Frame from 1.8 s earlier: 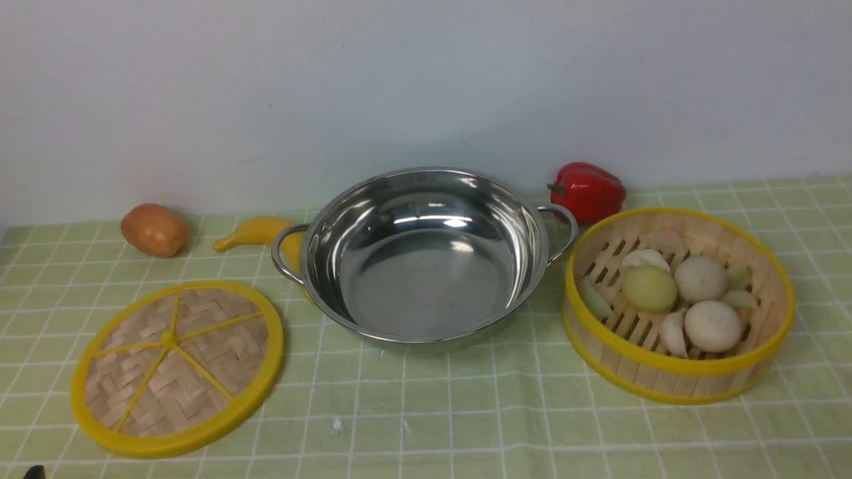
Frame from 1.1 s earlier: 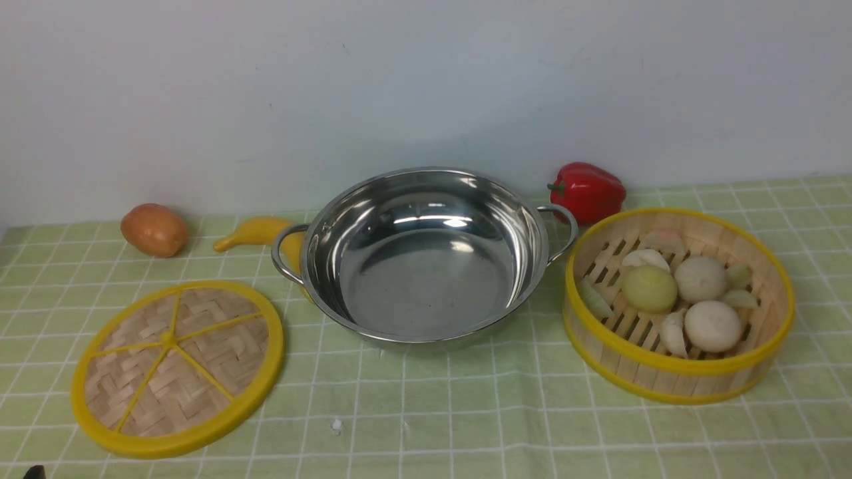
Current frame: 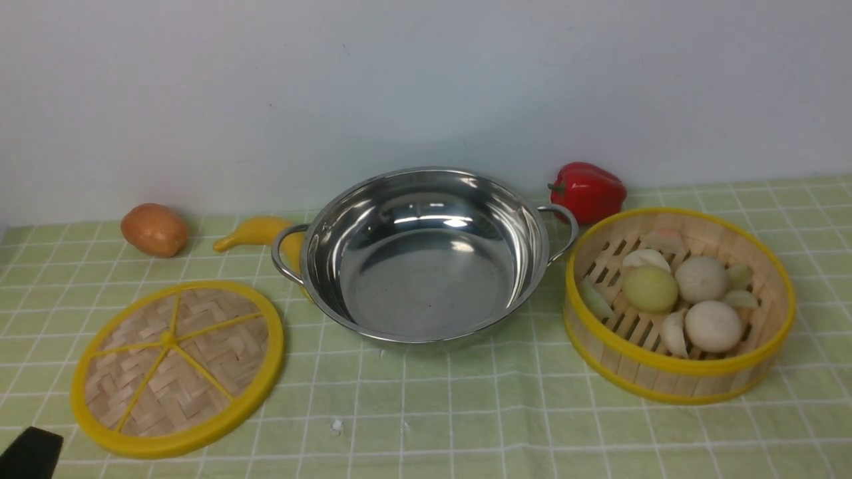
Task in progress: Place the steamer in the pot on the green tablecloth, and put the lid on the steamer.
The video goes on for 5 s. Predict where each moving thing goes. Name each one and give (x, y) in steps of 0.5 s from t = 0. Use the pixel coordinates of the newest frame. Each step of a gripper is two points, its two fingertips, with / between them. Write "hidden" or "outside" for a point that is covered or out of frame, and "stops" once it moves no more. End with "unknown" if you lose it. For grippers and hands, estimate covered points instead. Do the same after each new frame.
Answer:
bamboo steamer with buns: (679, 305) (679, 305) (679, 305) (684, 313) (688, 321) (710, 289) (554, 241) (431, 218) (426, 239) (423, 252) (423, 253)
robot's left gripper: (38, 457)/(46, 439) outside (54, 409)/(75, 407) (110, 444)/(127, 442) (108, 440)/(128, 438) (106, 441)/(128, 438) (106, 441)/(128, 439) (106, 441)/(128, 438) (106, 440)/(128, 438) (104, 409)/(131, 407) (116, 316)/(154, 314)
robot's right gripper: outside outside (840, 204)/outside (784, 279)/(812, 281) (783, 315)/(791, 316) (838, 279)/(847, 280) (611, 160)/(618, 160) (494, 183)/(501, 182) (501, 216)/(507, 215) (480, 218)/(505, 215) (524, 91)/(577, 87)

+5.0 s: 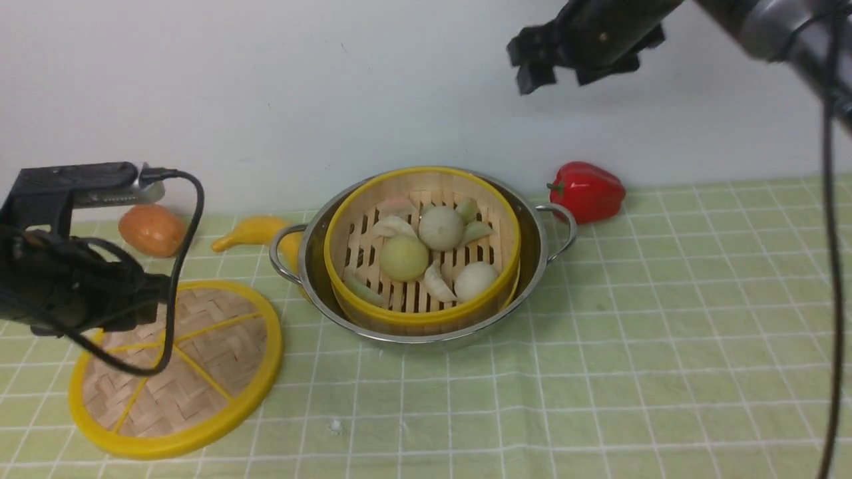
yellow-rimmed woven lid: (177, 367) (177, 367) (161, 364) (137, 334) (331, 257) (417, 234) stops
robot's left gripper: (116, 316)/(154, 314) (160, 328)/(193, 325) (171, 346)/(186, 344) (71, 273)/(88, 273) (345, 181)/(359, 184) (418, 210)/(430, 214) (416, 209)/(429, 213) (417, 193)/(430, 196) (415, 208)/(427, 212) stops
robot's right gripper: (524, 91)/(577, 87) (766, 29)/(827, 23) outside outside outside stops

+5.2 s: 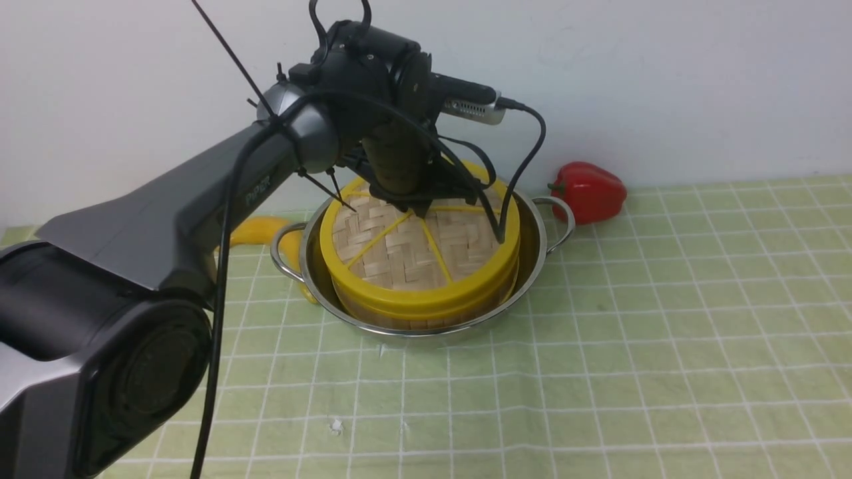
robot's left gripper: (417, 208)/(429, 212) (421, 214)/(433, 217) (418, 212)/(430, 215) (418, 207)/(430, 211) (417, 205)/(430, 209) (417, 204)/(430, 208) (417, 204)/(429, 207) (416, 197)/(428, 200) (415, 190)/(428, 194) (417, 205)/(429, 209) (414, 203)/(433, 209)

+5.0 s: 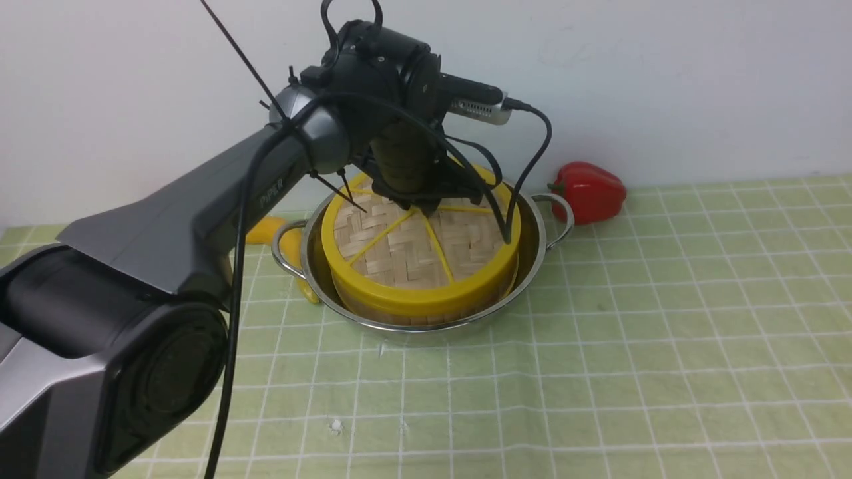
robot's left gripper: (414, 203)/(433, 209) (332, 96)/(398, 122) outside (234, 172)/(234, 172) (259, 422)/(259, 422) (239, 407)/(241, 407) (19, 458)/(26, 458) outside outside stops

